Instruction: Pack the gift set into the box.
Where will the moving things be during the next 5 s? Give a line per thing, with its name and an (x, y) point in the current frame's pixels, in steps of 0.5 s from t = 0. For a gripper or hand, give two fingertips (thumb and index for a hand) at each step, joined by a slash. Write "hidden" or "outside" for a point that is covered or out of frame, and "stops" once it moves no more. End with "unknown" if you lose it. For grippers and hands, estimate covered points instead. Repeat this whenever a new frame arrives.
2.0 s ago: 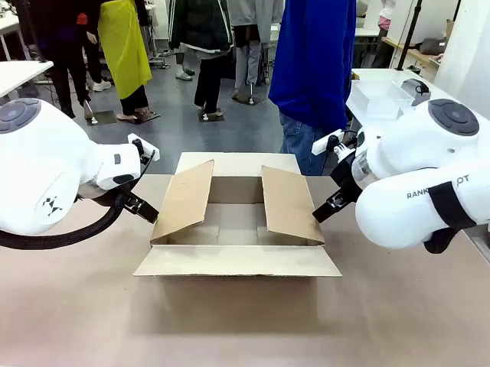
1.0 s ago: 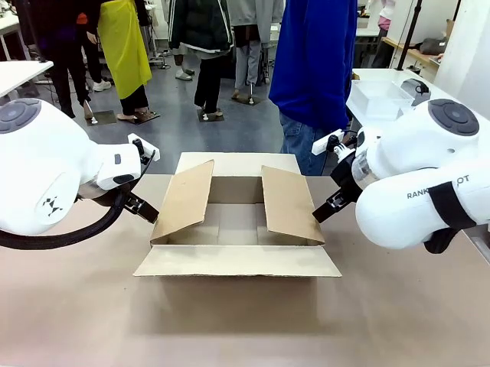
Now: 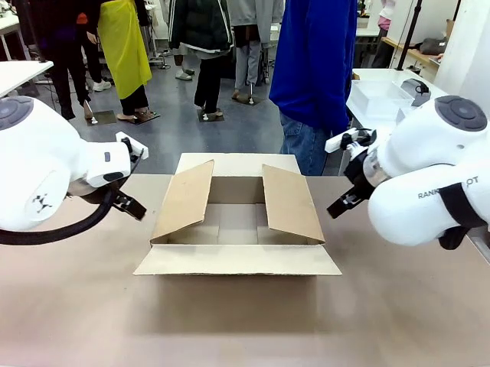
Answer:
gray CAMPUS pencil case: (416, 93) (416, 93) (416, 93) (416, 93) (416, 93) hidden hidden hidden hidden (375, 94) (375, 94)
hand on the right: outside outside outside outside (416, 84)/(424, 82) outside (407, 73)/(416, 71) (387, 74)/(395, 72) (374, 83)/(382, 80) (383, 82)/(392, 80) outside
robot's left gripper: (137, 217)/(110, 201) (120, 186)/(88, 178) outside outside outside (26, 139)/(23, 169) (147, 165)/(118, 185) (166, 166)/(129, 183) (207, 150)/(163, 168) (222, 184)/(178, 197) (229, 177)/(187, 187)
robot's right gripper: (362, 196)/(335, 212) (396, 183)/(365, 190) (475, 176)/(473, 164) (483, 218)/outside outside (428, 176)/(423, 166) (357, 192)/(339, 201) (341, 173)/(317, 180) (320, 180)/(287, 183) (316, 204)/(283, 208) (317, 201)/(283, 205)

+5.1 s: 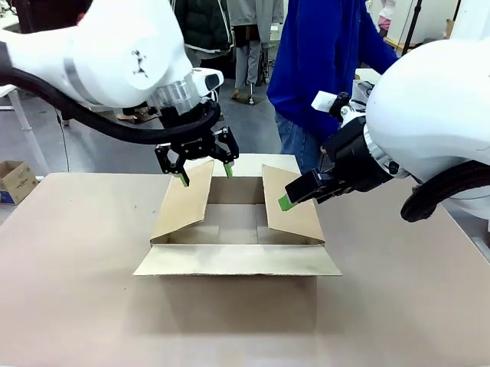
hand on the right: outside outside (391, 79)/(400, 77) (382, 86)/(391, 84) outside outside outside outside outside outside outside
robot's left gripper: (231, 176)/(190, 184) (221, 181)/(183, 181) (216, 198)/(177, 197) (209, 194)/(171, 193) (189, 173)/(149, 174) (162, 168)/(121, 175) (144, 178)/(106, 192) (147, 183)/(110, 198) stops
robot's right gripper: (317, 201)/(283, 205) (317, 201)/(283, 205) (317, 201)/(283, 205) (317, 201)/(283, 205) (317, 201)/(283, 205) (317, 201)/(283, 205) (317, 201)/(283, 205) (317, 201)/(283, 205) (315, 196)/(280, 202) (299, 171)/(257, 177) (301, 184)/(260, 189)

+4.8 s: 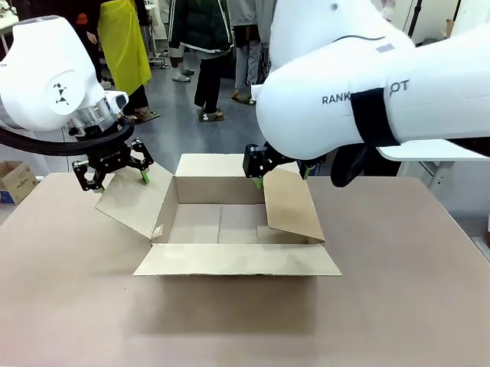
white plastic basket: hidden hidden hidden (381, 99) hidden hidden (335, 101) (324, 107) (309, 116) (289, 119) (255, 128)
gray CAMPUS pencil case: hidden (375, 94) (375, 94) (375, 94) hidden hidden (338, 92) (323, 99) (309, 108) (293, 112) (266, 119)
small white box: hidden hidden hidden hidden hidden hidden (345, 99) (324, 107) (299, 116) (270, 119) (230, 126)
red and black pen: hidden hidden hidden hidden hidden hidden hidden hidden hidden (280, 137) (246, 147)
white marker with black cap: hidden hidden hidden hidden hidden hidden hidden hidden (322, 134) (308, 136) (278, 149)
hand on the left: outside outside outside outside outside outside (323, 91)/(326, 106) (298, 97)/(300, 114) (272, 103)/(272, 123) (247, 103)/(243, 122) (212, 105)/(202, 113)
hand on the right: outside (400, 80)/(409, 78) (398, 80)/(407, 79) (397, 81)/(406, 80) outside outside (337, 77)/(345, 83) (336, 82)/(344, 90) (336, 94)/(342, 103) (330, 101)/(335, 113) (309, 110)/(315, 128)
robot's right gripper: (302, 178)/(260, 184) (295, 200)/(257, 205) (308, 197)/(271, 205) (326, 175)/(287, 182) (371, 182)/(328, 181) (384, 200)/(342, 191) (382, 196)/(339, 189) stops

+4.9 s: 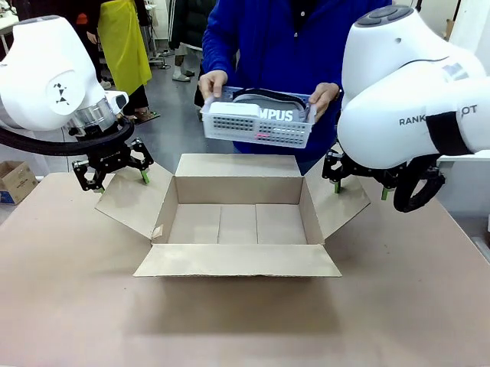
white plastic basket: (259, 117) (242, 171) (238, 194) (238, 210) (237, 216) stops
gray CAMPUS pencil case: (269, 109) (252, 160) (247, 185) (246, 204) (245, 211) stops
small white box: (234, 115) (215, 173) (210, 203) (209, 226) (209, 235) stops
red and black pen: (250, 134) (233, 198) hidden hidden hidden hidden hidden hidden hidden hidden hidden
white marker with black cap: (280, 137) (270, 197) (267, 219) (265, 231) (264, 236) stops
hand on the left: (217, 95)/(207, 103) (190, 144)/(181, 152) (199, 146)/(193, 154) (218, 137)/(215, 146) outside outside outside outside (159, 142)/(163, 176) (185, 159)/(190, 190) (149, 187)/(160, 226)
hand on the right: (312, 100)/(316, 119) (300, 149)/(310, 161) (286, 146)/(290, 158) (272, 131)/(268, 143) (274, 135)/(269, 146) (286, 151)/(285, 159) (298, 167)/(301, 173) (307, 154)/(320, 174) (310, 144)/(323, 176) (301, 161)/(289, 183) (294, 170)/(301, 188)
robot's left gripper: (146, 182)/(108, 196) (146, 182)/(108, 196) (146, 182)/(108, 196) (146, 182)/(108, 196) (146, 182)/(108, 196) (71, 135)/(52, 171) (54, 146)/(61, 187) (36, 140)/(40, 181) (40, 143)/(44, 185) stops
robot's right gripper: (383, 197)/(340, 189) (383, 197)/(340, 189) (383, 197)/(340, 189) (383, 197)/(340, 189) (380, 197)/(338, 190) (427, 178)/(395, 151) (454, 210)/(437, 174) (452, 198)/(432, 164) stops

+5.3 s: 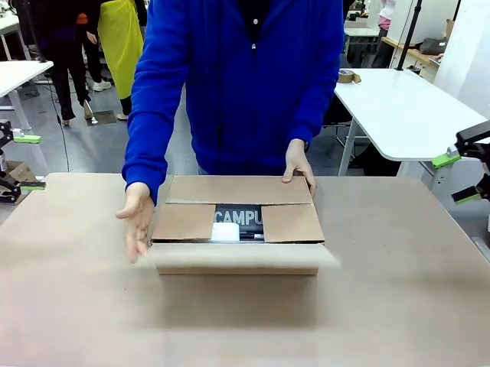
brown cardboard box: (237, 226) (237, 227) (233, 232) (230, 237) stops
hand on the left: (118, 216)/(132, 261) (186, 216)/(173, 246) (200, 192)/(180, 213) (210, 173)/(186, 187) stops
hand on the right: (286, 180)/(312, 193) (274, 185)/(285, 185) (275, 203)/(290, 213) (275, 212)/(292, 230) (272, 190)/(289, 209) (272, 186)/(288, 205) stops
robot's left gripper: (40, 143)/(43, 185) (40, 143)/(43, 185) (40, 143)/(43, 185) (40, 143)/(43, 185) (102, 147)/(102, 181) (168, 180)/(172, 194) (178, 175)/(187, 184) (177, 183)/(198, 160) (177, 188)/(197, 163) (194, 214)/(208, 187) (203, 220)/(213, 195)
robot's right gripper: (453, 199)/(433, 165) (453, 199)/(433, 165) (453, 199)/(433, 165) (453, 199)/(433, 165) (393, 184)/(372, 167) (303, 212)/(288, 221) (285, 179)/(274, 192) (263, 163)/(267, 187) (264, 165)/(267, 190) (257, 198)/(260, 224) (260, 204)/(261, 228)

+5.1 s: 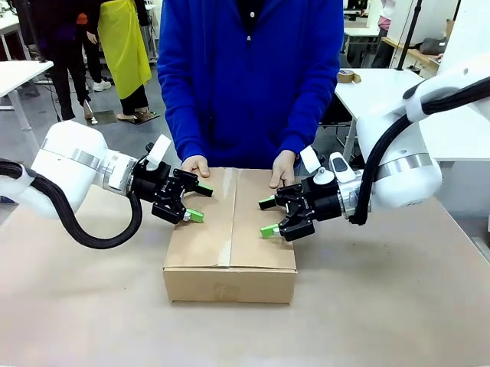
brown tape roll: (345, 76) (345, 76) (345, 76) (345, 76) (345, 76) (345, 76) (346, 75) (324, 89) (290, 104) (264, 113) (260, 116)
hand on the left: (207, 175)/(184, 190) (207, 175)/(184, 190) (203, 172)/(185, 181) (224, 167)/(214, 171) outside (280, 163)/(273, 170) (300, 144)/(293, 151) (301, 126)/(296, 134) (275, 102)/(276, 109) (242, 89)/(245, 97) (245, 102)/(243, 112)
hand on the right: (273, 186)/(288, 205) (273, 186)/(288, 205) (276, 181)/(288, 191) (270, 167)/(277, 173) (298, 153)/(302, 160) (319, 93)/(328, 88) (333, 74)/(346, 70) (313, 85)/(331, 86) (284, 92)/(298, 101) (263, 91)/(271, 108) (260, 93)/(269, 109)

